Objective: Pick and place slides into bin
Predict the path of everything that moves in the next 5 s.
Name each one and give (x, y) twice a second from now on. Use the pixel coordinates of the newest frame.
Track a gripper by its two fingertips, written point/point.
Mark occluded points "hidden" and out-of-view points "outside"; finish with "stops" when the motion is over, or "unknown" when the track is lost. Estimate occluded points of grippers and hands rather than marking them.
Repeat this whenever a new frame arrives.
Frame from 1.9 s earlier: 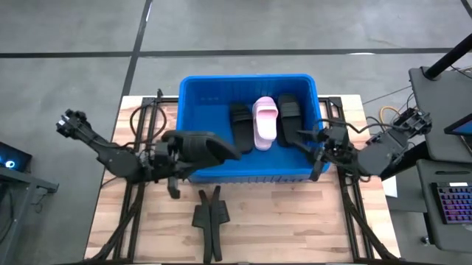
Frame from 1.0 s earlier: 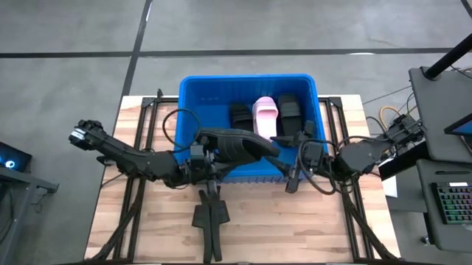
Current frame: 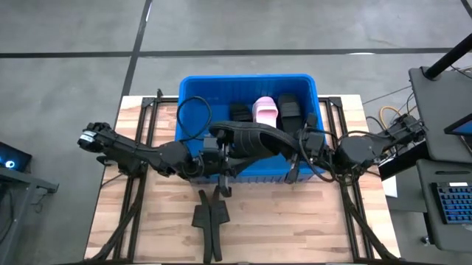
black slide sandal: (253, 139) (276, 124) (282, 130) (276, 140) (276, 131) (273, 135) (271, 138) (264, 134) (247, 119) (240, 106) (243, 113)
robot's left gripper: (254, 154)/(254, 156) (247, 142)/(249, 161) (247, 131)/(254, 145) (268, 139)/(270, 146) (268, 142)/(269, 148) (270, 128)/(271, 134) (271, 122)/(273, 125) (260, 113)/(260, 113) (242, 103)/(242, 103) (231, 87)/(231, 87) (239, 100)/(239, 100)
robot's right gripper: (269, 137)/(270, 134) (298, 113)/(299, 111) (302, 122)/(303, 121) (285, 132)/(285, 131) (290, 120)/(290, 120) (284, 127)/(285, 127) (283, 131)/(283, 130) (285, 123)/(288, 118) (293, 111)/(297, 106) (304, 107)/(307, 100) (325, 92)/(330, 84)

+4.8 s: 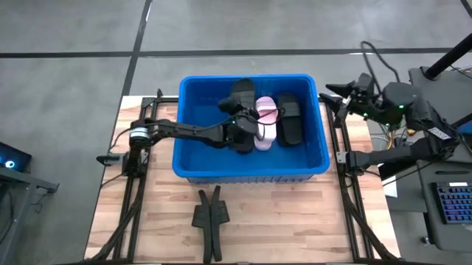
black slide sandal: (243, 110) (243, 118) (243, 124) (244, 125) (244, 126) (246, 129) (247, 132) (248, 136) (247, 137) (244, 135) (241, 131)
robot's left gripper: (238, 96)/(238, 96) (239, 105)/(239, 105) (237, 107)/(237, 107) (236, 108)/(238, 110) (237, 108)/(245, 117) (238, 112)/(246, 122) (243, 117)/(249, 129) (243, 121)/(248, 133) (242, 125)/(247, 137) (238, 117)/(244, 128) (235, 108)/(244, 119)

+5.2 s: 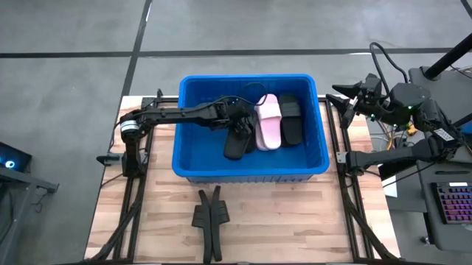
robot's left gripper: (236, 109)/(244, 119) (239, 113)/(240, 113) (233, 106)/(234, 106) (238, 112)/(242, 115) (243, 114)/(253, 127) (243, 115)/(253, 129) (243, 118)/(253, 132) (252, 149)/(255, 155) (217, 183)/(219, 203) (191, 208)/(194, 231) (181, 218)/(188, 239)
robot's right gripper: (325, 95)/(331, 87) (325, 95)/(331, 87) (325, 95)/(331, 87) (323, 95)/(329, 88) (323, 96)/(329, 87) (323, 97)/(329, 88) (323, 97)/(328, 89) (323, 97)/(328, 88) (319, 97)/(324, 92) (299, 106)/(305, 101) (279, 117)/(285, 112)

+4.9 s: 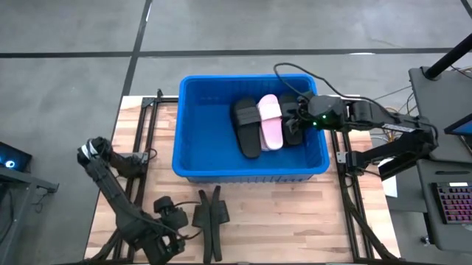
black slide sandal: (204, 224) (203, 224) (202, 224) (199, 219) (195, 209) (190, 198) (196, 175) (206, 149) (213, 129) (210, 127) (208, 127)
black slide sandal: (218, 222) (218, 222) (218, 222) (215, 221) (208, 221) (202, 221) stops
robot's left gripper: (182, 215)/(188, 236) (184, 210)/(193, 228) (191, 210)/(200, 228) (193, 206)/(199, 217) (188, 219)/(188, 219) (187, 197)/(187, 197) (204, 130)/(204, 130) (216, 108)/(216, 108) (205, 119)/(206, 119) (199, 117)/(203, 118) (212, 114)/(224, 122)
robot's right gripper: (281, 116)/(287, 111) (280, 115)/(286, 110) (281, 115)/(287, 110) (281, 115)/(287, 110) (281, 115)/(287, 110) (281, 115)/(287, 110) (281, 115)/(287, 110) (287, 114)/(293, 108) (291, 112)/(296, 106) stops

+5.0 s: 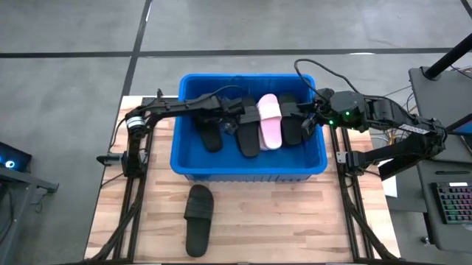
black slide sandal: (198, 220) (198, 220) (198, 220) (198, 220) (198, 220) (198, 220) (201, 218) (206, 213) (210, 190) (210, 141) (208, 122)
robot's left gripper: (212, 114)/(224, 122) (232, 124)/(240, 139) (230, 158)/(234, 180) (199, 193)/(203, 214) (199, 201)/(201, 221) (199, 201)/(200, 219) (202, 203)/(203, 210) (205, 221)/(205, 221) (224, 130)/(224, 130) (209, 104)/(209, 104) (205, 104)/(205, 104)
robot's right gripper: (291, 113)/(296, 106) (291, 114)/(297, 107) (291, 113)/(297, 107) (289, 115)/(295, 109) (285, 120)/(290, 114) stops

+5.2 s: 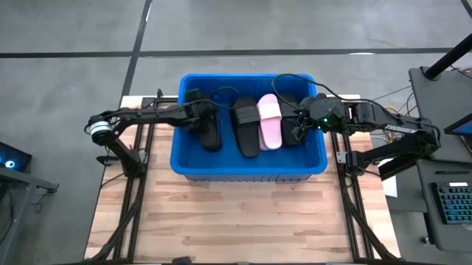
robot's left gripper: (203, 104)/(203, 105) (201, 100)/(206, 112) (200, 107)/(208, 123) (233, 97)/(243, 106) (251, 99)/(251, 100) (204, 128)/(204, 128) (174, 139)/(174, 139) (175, 141)/(175, 141) (174, 140)/(174, 140) stops
robot's right gripper: (287, 119)/(293, 112) (287, 119)/(293, 112) (287, 119)/(293, 112) (287, 114)/(293, 106) (288, 97)/(295, 89) (283, 90)/(290, 83) (280, 94)/(287, 87) (271, 112)/(276, 105) (275, 125)/(277, 122) (301, 134)/(301, 134) (316, 130)/(316, 130)

